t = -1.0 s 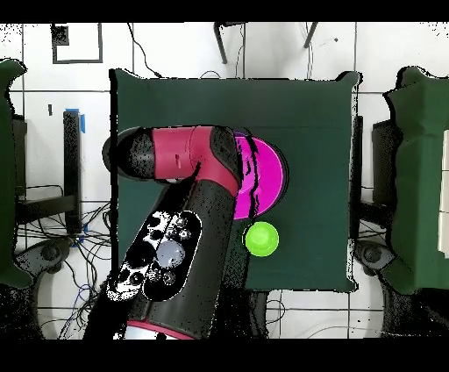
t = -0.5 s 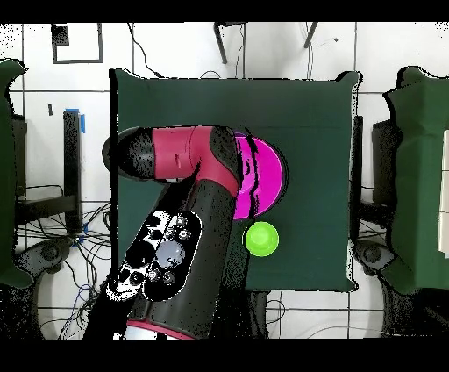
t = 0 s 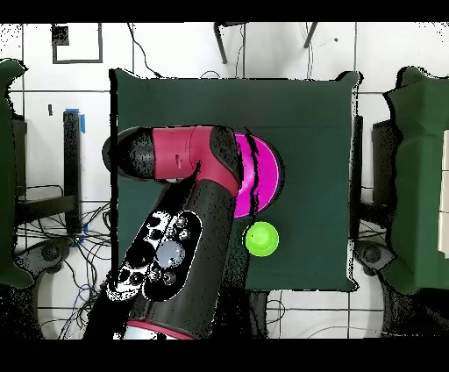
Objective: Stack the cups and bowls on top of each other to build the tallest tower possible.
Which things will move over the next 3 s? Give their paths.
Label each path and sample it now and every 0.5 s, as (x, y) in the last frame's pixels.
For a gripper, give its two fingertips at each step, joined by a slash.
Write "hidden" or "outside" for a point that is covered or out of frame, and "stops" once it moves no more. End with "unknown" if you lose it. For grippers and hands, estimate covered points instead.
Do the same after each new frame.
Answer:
gripper: (211, 148)/(224, 155) (211, 148)/(224, 155) (210, 143)/(224, 150) (208, 138)/(221, 146) (204, 129)/(218, 137) (197, 127)/(211, 136) (192, 122)/(207, 130)

